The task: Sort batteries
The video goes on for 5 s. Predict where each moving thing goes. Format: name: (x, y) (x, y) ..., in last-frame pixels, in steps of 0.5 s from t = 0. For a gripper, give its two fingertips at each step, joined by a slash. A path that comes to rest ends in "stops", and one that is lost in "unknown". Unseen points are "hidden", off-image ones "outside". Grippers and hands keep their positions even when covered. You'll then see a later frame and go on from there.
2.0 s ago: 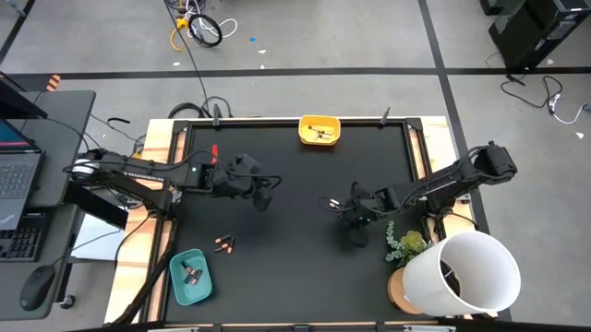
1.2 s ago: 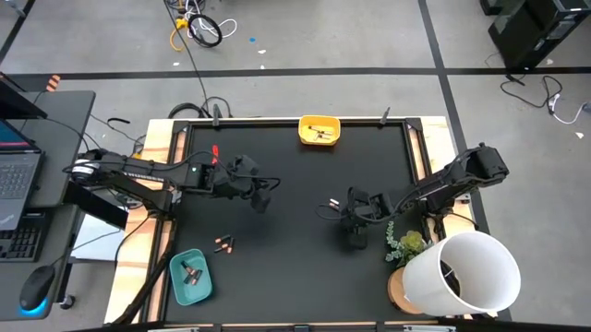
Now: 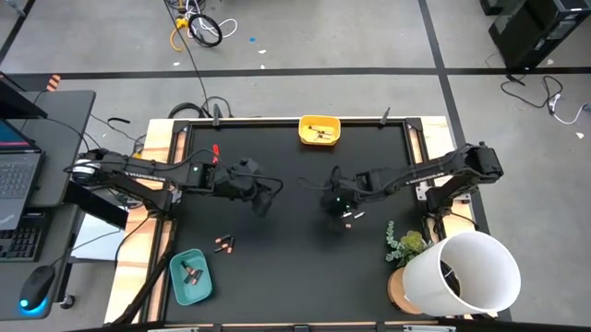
right gripper: (334, 214)/(332, 201) (347, 229)/(347, 216) (346, 230)/(346, 217) (344, 230)/(344, 217) stops

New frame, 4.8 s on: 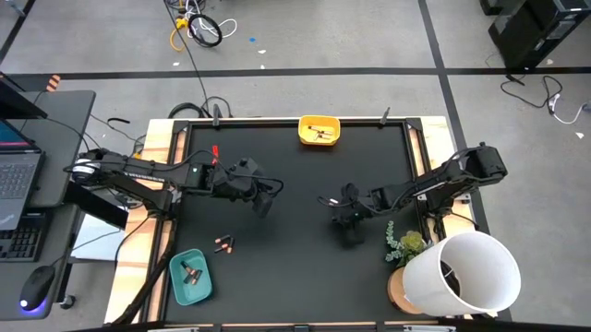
right gripper: (343, 228)/(341, 218) (343, 227)/(341, 218) (339, 224)/(338, 216) (338, 224)/(337, 216) (337, 223)/(336, 216) (336, 223)/(335, 216) (329, 222)/(328, 216) stops

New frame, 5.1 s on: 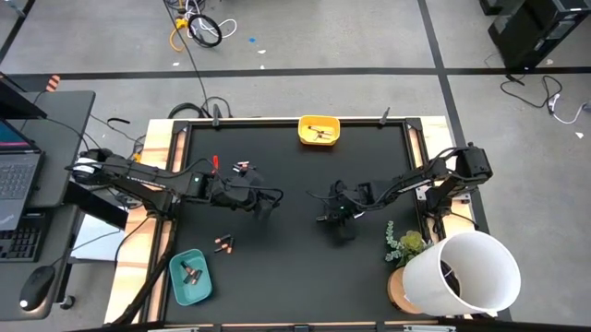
large black and copper battery: (323, 219) (312, 219) (307, 212) (303, 206) hidden hidden hidden (298, 192) (282, 195) hidden hidden
left gripper: (262, 207)/(263, 195) (262, 207)/(263, 195) (264, 204)/(265, 191) (269, 205)/(270, 190) (280, 205)/(279, 189) (291, 205)/(289, 188) (295, 202)/(293, 188) (295, 197)/(293, 190) (278, 199)/(276, 193) (208, 245)/(213, 241) (190, 265)/(197, 262)
right gripper: (326, 221)/(325, 215) (319, 219)/(317, 213) (314, 212)/(311, 206) (312, 203)/(309, 192) (321, 196)/(320, 186) (331, 188)/(332, 180) (334, 185)/(336, 177) (333, 185)/(335, 177) (335, 182)/(337, 174) (334, 164)/(338, 156) (334, 157)/(337, 149)

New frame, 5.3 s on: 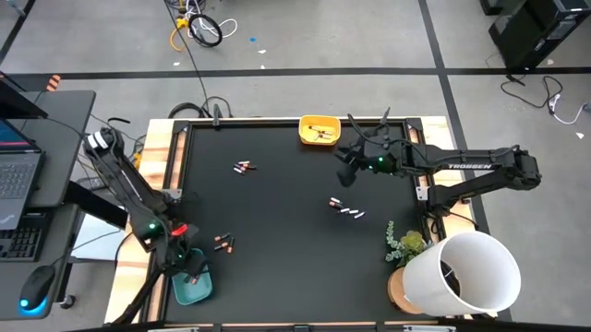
left gripper: (189, 272)/(196, 268) (189, 276)/(199, 271) (192, 262)/(202, 256) (215, 241)/(222, 231) (223, 229)/(229, 219) (223, 219)/(227, 207) (222, 226)/(226, 214) (221, 241)/(228, 229) (221, 244)/(226, 233) (223, 241)/(226, 234) (221, 238)/(224, 231)
right gripper: (333, 155)/(337, 148) (333, 155)/(336, 148) (329, 159)/(332, 151) (321, 172)/(323, 165) stops

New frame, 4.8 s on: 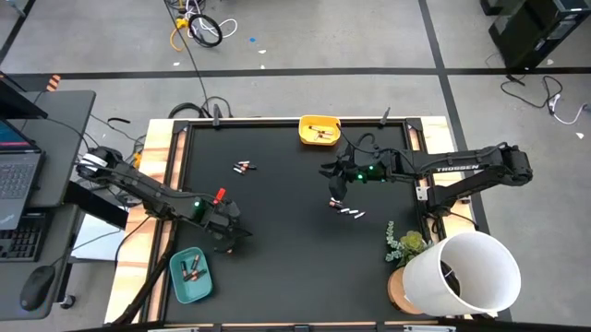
left gripper: (224, 240)/(227, 233) (215, 234)/(219, 228) (206, 249)/(212, 243) (197, 263)/(205, 258) (200, 257)/(208, 250) (221, 218)/(226, 208) (233, 181)/(230, 170) (249, 163)/(241, 153) (253, 166)/(244, 155) (252, 171)/(245, 160) (250, 170)/(247, 163)
right gripper: (319, 172)/(320, 165) (319, 172)/(320, 165) (319, 171)/(320, 164) (319, 170)/(320, 163) (317, 172)/(319, 164) (313, 177)/(315, 170) (311, 176)/(313, 168) (318, 158)/(321, 151) (322, 152)/(326, 144) stops

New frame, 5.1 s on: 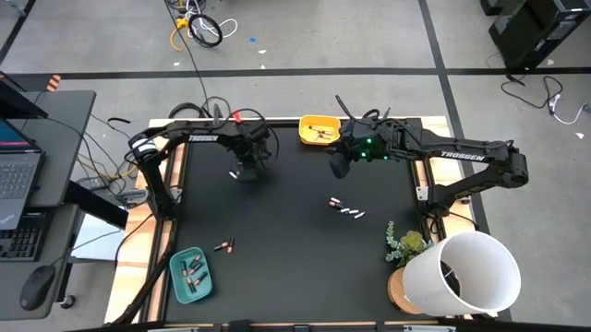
small silver and black battery: (234, 175) (227, 182) hidden (219, 190) stops
left gripper: (250, 170)/(248, 163) (261, 155)/(258, 149) (235, 185)/(235, 178) (200, 243)/(204, 238) (189, 268)/(195, 264) (191, 267)/(198, 263) (199, 260)/(207, 253) (221, 245)/(229, 236) (262, 220)/(267, 209) (303, 196)/(305, 183) (298, 199)/(300, 186)
right gripper: (323, 151)/(327, 144) (327, 150)/(331, 143) (330, 147)/(334, 139) (331, 145)/(334, 138) (330, 146)/(334, 139) (329, 146)/(333, 139) (327, 146)/(331, 139) (329, 153)/(332, 145) (336, 170)/(338, 161) (344, 187)/(344, 177) (338, 202)/(338, 191)

